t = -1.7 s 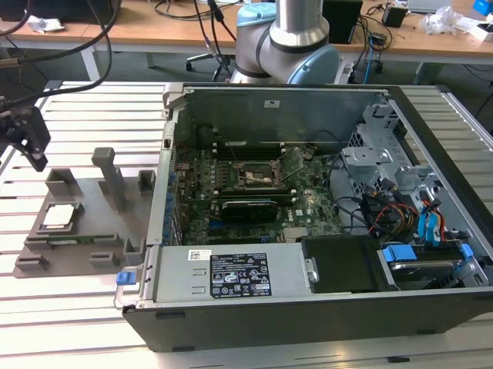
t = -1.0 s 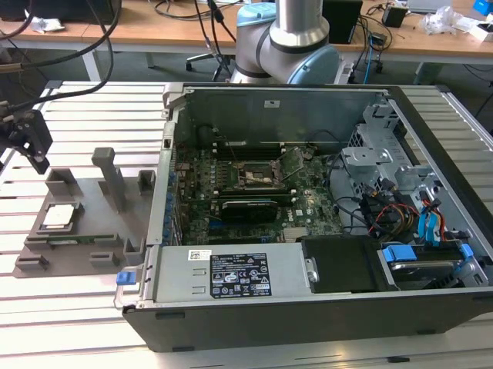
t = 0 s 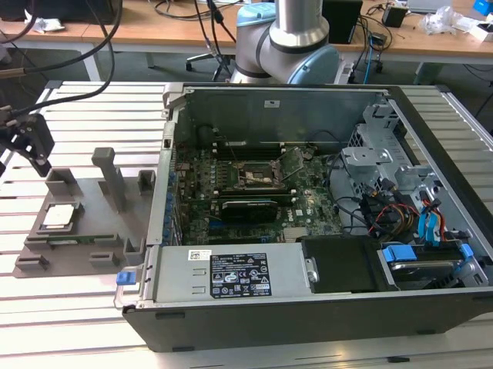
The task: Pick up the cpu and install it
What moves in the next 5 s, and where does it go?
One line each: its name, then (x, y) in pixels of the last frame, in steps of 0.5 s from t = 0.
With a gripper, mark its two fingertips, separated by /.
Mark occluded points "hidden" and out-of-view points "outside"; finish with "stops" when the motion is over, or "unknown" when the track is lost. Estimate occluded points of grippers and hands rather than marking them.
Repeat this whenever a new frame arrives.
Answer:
gripper: (46, 174)/(4, 175) (46, 176)/(5, 176) (48, 178)/(7, 178) (48, 179)/(8, 179) (50, 182)/(10, 182) (52, 185)/(12, 185) (53, 186)/(13, 186) (54, 187)/(14, 187) (55, 188)/(16, 189) stops

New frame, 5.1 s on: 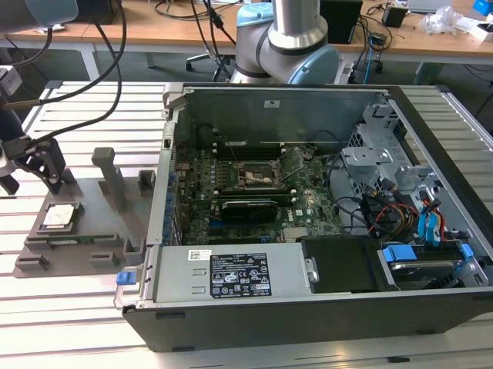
gripper: (57, 191)/(18, 192) (58, 194)/(20, 194) (60, 197)/(21, 197) (63, 199)/(25, 200) (65, 199)/(26, 201) (67, 201)/(28, 203) (68, 202)/(30, 204) (69, 203)/(31, 206) (69, 205)/(32, 207) (71, 206)/(33, 209) (72, 208)/(34, 210)

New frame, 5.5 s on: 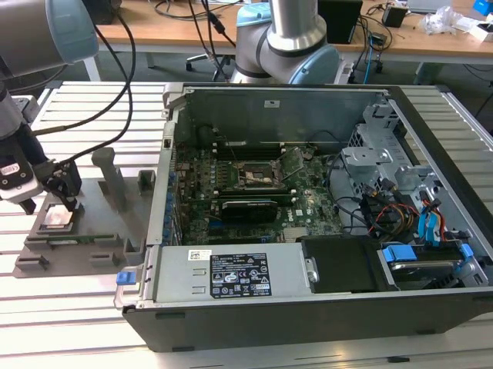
gripper: (72, 209)/(35, 211) (73, 210)/(37, 213) (74, 212)/(38, 214) (75, 213)/(39, 216) (77, 214)/(41, 216) (79, 215)/(43, 218) (79, 215)/(43, 218) (79, 216)/(43, 218) (75, 217)/(49, 219) (75, 217)/(49, 219) (73, 214)/(46, 215)

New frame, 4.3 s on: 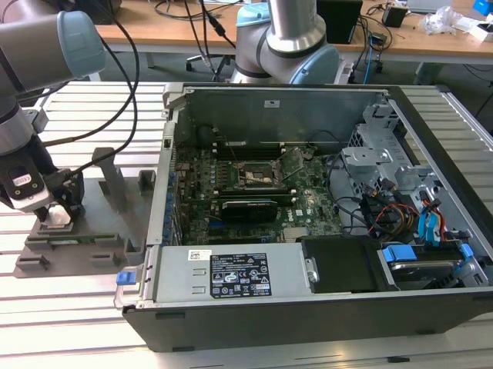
silver cpu in dark carrier: (59, 217) (57, 214) (55, 211) (54, 209) (52, 207) (51, 204) (49, 202) (46, 198) (42, 193) (39, 189) (35, 185)
gripper: (75, 217)/(49, 219) (73, 215)/(47, 217) (71, 212)/(45, 214) (70, 209)/(43, 211) (68, 207)/(41, 209) (67, 205)/(39, 207) (65, 202)/(37, 204) (62, 198)/(34, 200) (60, 195)/(31, 197) (57, 191)/(28, 193) (55, 187)/(25, 189)

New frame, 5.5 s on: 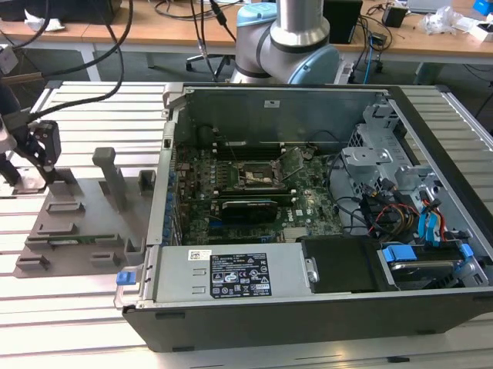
silver cpu in dark carrier: (32, 180) (28, 177) (26, 174) (23, 171) (21, 168) (19, 165) (16, 161) (15, 158) (13, 156) (12, 155) (11, 152)
gripper: (51, 182)/(21, 184) (49, 179)/(18, 180) (47, 175)/(16, 177) (45, 173)/(13, 175) (43, 170)/(11, 172) (41, 167)/(9, 169) (39, 164)/(6, 165) (37, 161)/(4, 162) stops

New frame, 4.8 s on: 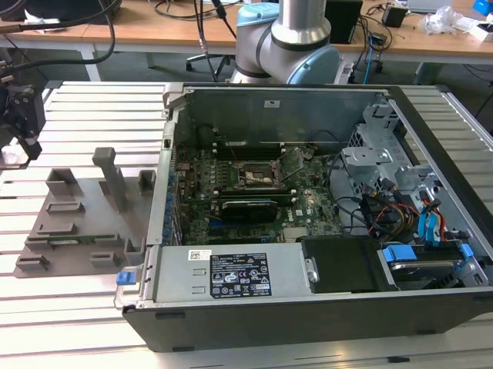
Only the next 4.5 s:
silver cpu in dark carrier: (12, 155) (9, 148) (5, 140) (1, 128) (0, 123) (0, 119) (0, 115) (1, 112) stops
gripper: (35, 158)/(2, 160) (35, 156)/(2, 158) (28, 144)/outside (20, 132)/outside (15, 124)/outside (13, 121)/outside (14, 118)/outside (16, 116)/outside (21, 116)/outside (31, 116)/outside

